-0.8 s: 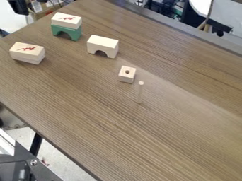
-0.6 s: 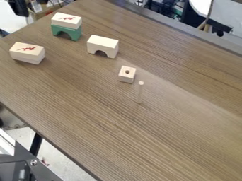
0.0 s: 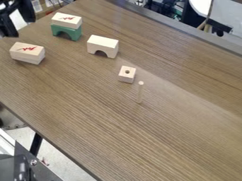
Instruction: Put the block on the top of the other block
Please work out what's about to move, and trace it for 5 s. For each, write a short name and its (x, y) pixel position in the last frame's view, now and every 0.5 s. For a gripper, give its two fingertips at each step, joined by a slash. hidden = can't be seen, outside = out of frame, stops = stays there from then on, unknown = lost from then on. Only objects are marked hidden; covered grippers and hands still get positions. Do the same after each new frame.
wooden block with red logo: (27, 51) (27, 51) (27, 51) (27, 51) (28, 51) (33, 28) (36, 5) (49, 6) (60, 9) (65, 8) (67, 6)
robot gripper: (14, 36)/(31, 20) (14, 44)/(29, 29) (15, 51)/(28, 35) (18, 54)/(29, 39) (21, 58)/(30, 45) (27, 34)/(34, 22) (30, 12)/(37, 0) (43, 14)/(50, 1) (54, 16)/(61, 3) (59, 14)/(67, 2) (61, 12)/(68, 0)

